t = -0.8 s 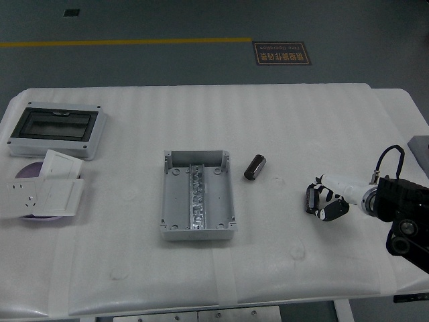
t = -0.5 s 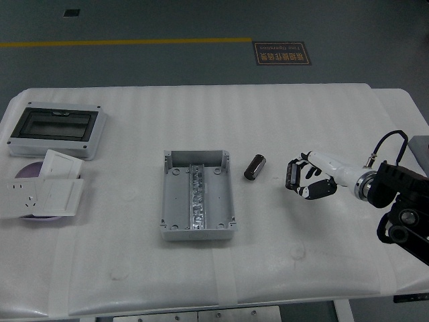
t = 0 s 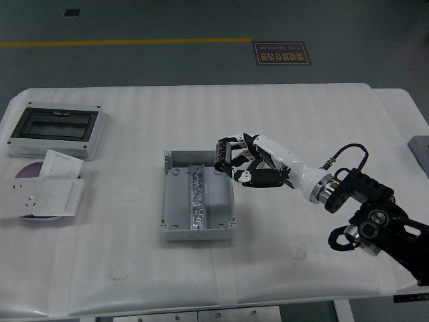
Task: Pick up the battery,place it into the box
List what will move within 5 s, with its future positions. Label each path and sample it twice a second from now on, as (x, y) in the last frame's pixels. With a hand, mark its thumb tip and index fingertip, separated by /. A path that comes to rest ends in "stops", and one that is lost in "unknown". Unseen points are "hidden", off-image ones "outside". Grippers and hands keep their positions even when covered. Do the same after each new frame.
dark cylindrical battery: (222, 156) (208, 169) (211, 196) (213, 217) stops
dark cylindrical battery: (255, 167) (255, 167) (255, 167) (255, 167) (255, 167) (255, 167) (257, 169) (253, 153) (211, 167) (189, 178) (180, 187)
five-fingered robot hand: (223, 167)/(223, 140) (208, 180)/(208, 154) (235, 175)/(236, 143) (254, 173)/(257, 138) (247, 181)/(254, 148) (248, 181)/(256, 149) (250, 182)/(262, 154) (247, 165)/(259, 140) (208, 181)/(214, 151) (201, 185)/(202, 153) (234, 151)/(238, 120)

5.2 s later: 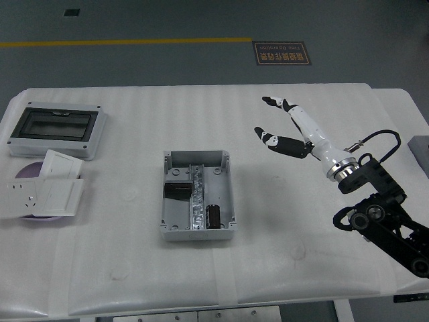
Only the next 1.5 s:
five-fingered robot hand: (255, 129)/(263, 99) (334, 81)/(349, 56) (357, 76)/(372, 54) (356, 81)/(371, 58)

